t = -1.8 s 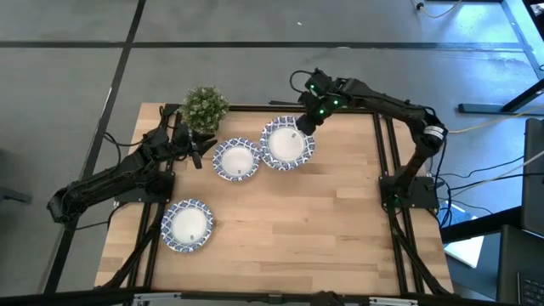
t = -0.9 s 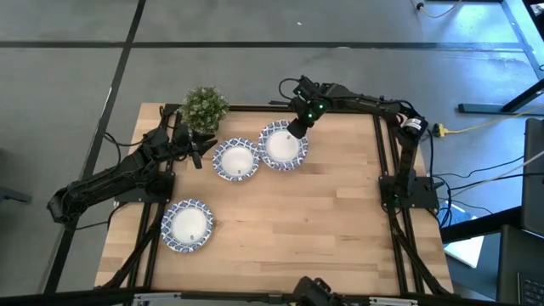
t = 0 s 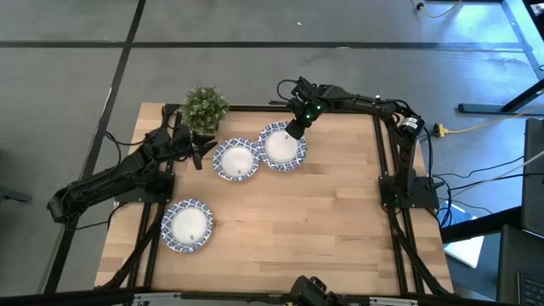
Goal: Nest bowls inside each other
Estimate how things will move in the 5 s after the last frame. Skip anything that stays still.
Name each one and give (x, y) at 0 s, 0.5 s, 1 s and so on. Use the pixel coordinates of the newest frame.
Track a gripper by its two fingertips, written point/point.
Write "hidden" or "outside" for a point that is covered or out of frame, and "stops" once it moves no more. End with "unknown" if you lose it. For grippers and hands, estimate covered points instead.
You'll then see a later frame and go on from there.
robot's left gripper: (215, 138)/(217, 143) (215, 138)/(217, 143) (215, 138)/(217, 143) (215, 138)/(217, 143) (216, 139)/(218, 144) (217, 140)/(218, 145) (217, 143)/(219, 147) (217, 141)/(218, 146) (217, 143)/(219, 148) (218, 148)/(219, 157) (216, 157)/(217, 167)
robot's right gripper: (291, 132)/(291, 132) (293, 132)/(294, 130) (290, 133)/(293, 129) (285, 125)/(287, 120) (288, 136)/(289, 131) (293, 158)/(293, 156) (311, 171)/(310, 169) stops

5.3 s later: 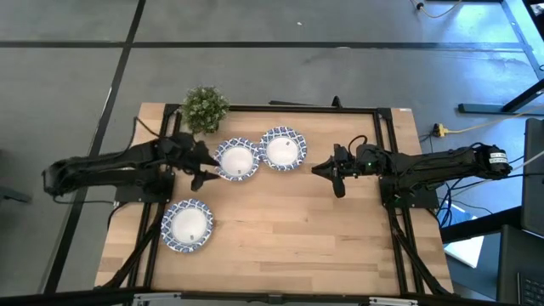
robot's left gripper: (220, 166)/(220, 177) (228, 165)/(228, 177) (228, 173)/(229, 185) (231, 174)/(231, 185) (230, 172)/(231, 183) (229, 172)/(229, 183) (230, 173)/(230, 184) (229, 174)/(230, 183) (229, 175)/(230, 181) (229, 176)/(230, 181) (232, 174)/(233, 178)

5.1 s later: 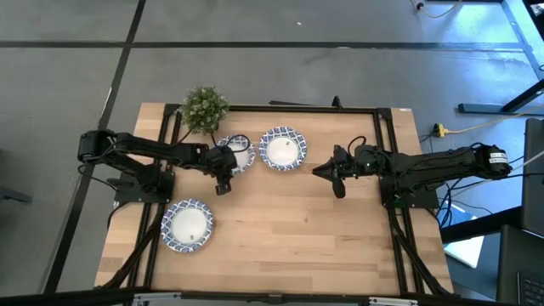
robot's left gripper: (232, 173)/(233, 177) (235, 164)/(236, 168) (235, 163)/(236, 167) (233, 162)/(235, 168) (235, 161)/(238, 168) (234, 165)/(236, 171) (229, 168)/(232, 174) stops

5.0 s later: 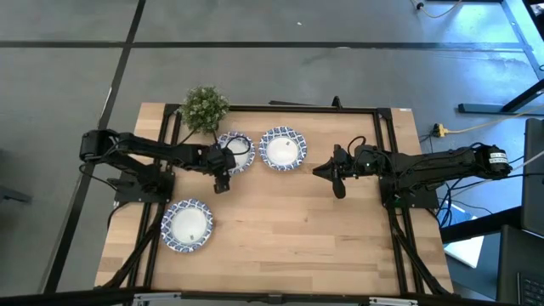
blue patterned white bowl: (232, 152) (230, 151) (235, 153) (242, 145) (261, 138) (270, 140) (276, 143) (279, 146) stops
robot's left gripper: (228, 166)/(230, 176) (230, 170)/(231, 173) (230, 172)/(231, 172) (237, 162)/(237, 162) (256, 152)/(256, 152) (273, 155)/(273, 155) (275, 160)/(275, 160) (274, 156)/(275, 160) (274, 154)/(275, 162) (268, 153)/(268, 161) (242, 160)/(243, 168)

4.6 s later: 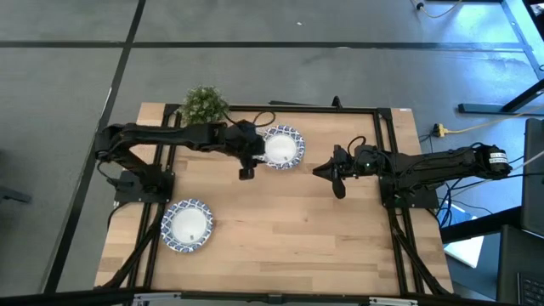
blue patterned white bowl: (187, 225) (187, 225) (187, 225) (187, 225) (187, 225) (187, 225) (188, 230) (190, 232) (193, 233) (196, 231) (198, 230)
robot's left gripper: (264, 153)/(264, 161) (237, 168)/(238, 176) (213, 195)/(212, 203) (200, 198)/(197, 207) (200, 200)/(197, 208) (209, 205)/(206, 213) (208, 208)/(205, 215) (208, 208)/(205, 216) (209, 208)/(207, 216) (208, 211)/(208, 213) (208, 211)/(208, 211)

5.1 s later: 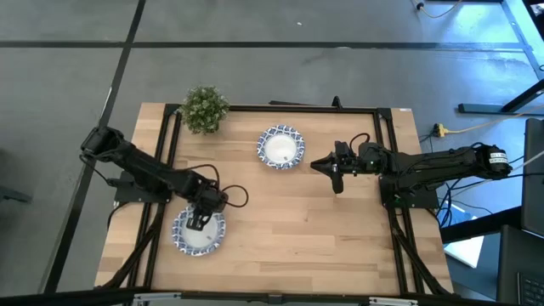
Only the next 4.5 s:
blue patterned white bowl: (199, 230) (229, 216) (262, 178) (280, 148) (280, 145) (279, 138) (276, 144) (283, 142) (282, 144) (280, 146)
robot's left gripper: (209, 211)/(209, 212) (231, 199)/(231, 199) (262, 155)/(262, 155) (268, 125)/(268, 125) (269, 128)/(269, 128) (268, 122)/(268, 122) (268, 132)/(268, 132) (273, 129)/(273, 130) (271, 129)/(273, 131) (267, 125)/(270, 130)

